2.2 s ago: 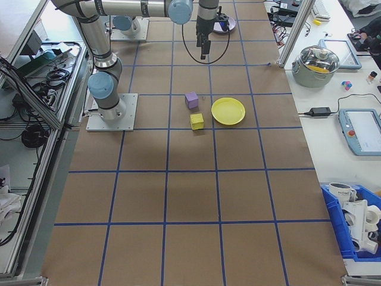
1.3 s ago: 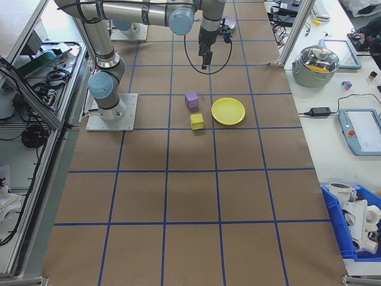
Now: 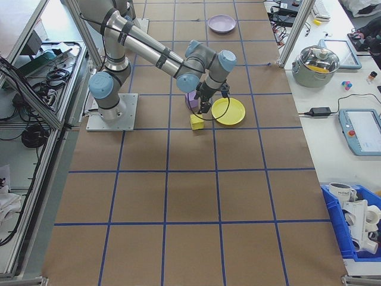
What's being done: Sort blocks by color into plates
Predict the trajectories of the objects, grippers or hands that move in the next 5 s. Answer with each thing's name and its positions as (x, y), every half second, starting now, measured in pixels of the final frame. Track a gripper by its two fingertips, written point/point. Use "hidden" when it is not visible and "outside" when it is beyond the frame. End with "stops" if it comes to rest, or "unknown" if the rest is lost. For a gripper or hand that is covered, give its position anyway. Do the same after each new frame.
yellow block: (196, 122) (196, 122) (196, 122) (196, 121) (207, 111) (217, 101) (220, 103) (222, 106) (224, 109) stops
robot's right gripper: (196, 99)/(199, 113) (199, 109)/(203, 122) (198, 119)/(199, 121) (196, 120)/(196, 120) (205, 108)/(205, 108) (218, 98)/(218, 98) (223, 99)/(227, 112) (222, 97)/(227, 110) (208, 88)/(213, 102) (194, 86)/(199, 99) (190, 90)/(196, 102)

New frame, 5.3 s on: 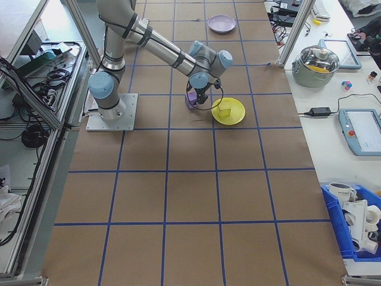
purple block: (192, 100) (193, 91) (195, 82) (196, 66) (197, 45) (200, 47) stops
robot's left gripper: outside outside outside outside outside outside outside outside outside (216, 15)/(211, 22) (210, 28)/(206, 35)
robot's right gripper: (189, 98)/(191, 101) (188, 100)/(188, 100) (192, 84)/(192, 84) (194, 56)/(194, 56) (195, 46)/(195, 46) (196, 40)/(195, 50) (197, 39)/(196, 51) (204, 38)/(202, 51) (208, 51)/(211, 64) (201, 51)/(206, 63) (197, 43)/(200, 55)

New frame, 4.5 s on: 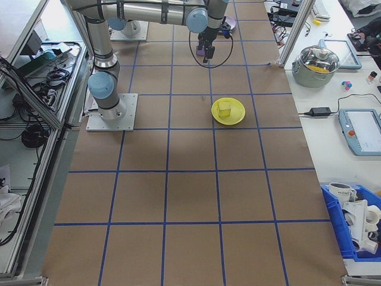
purple block: (202, 48) (202, 48) (202, 48) (202, 48) (202, 48) (202, 48) (202, 48) (209, 38) (220, 23) (226, 15) (226, 18)
robot's left gripper: (215, 16)/(210, 23) (210, 29)/(205, 36) (208, 35)/(205, 43) (205, 39)/(203, 47) (203, 41)/(201, 49) (203, 46)/(201, 51) (205, 48)/(205, 50) (207, 40)/(207, 41) (221, 19)/(221, 20) (229, 14)/(229, 16) (228, 10)/(229, 17)
robot's right gripper: (200, 50)/(205, 62) (197, 43)/(200, 54) (196, 40)/(198, 52) (197, 41)/(199, 53) stops

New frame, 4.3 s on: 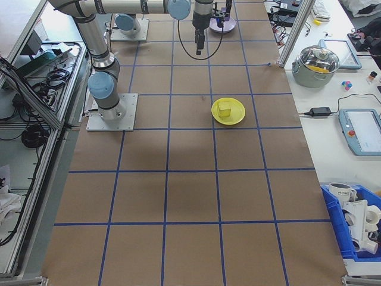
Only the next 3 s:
purple block: (226, 14) (226, 17) (226, 20) stops
robot's left gripper: (228, 15)/(228, 16) (229, 12)/(229, 16) (228, 10)/(229, 18) (227, 1)/(228, 9) outside outside outside

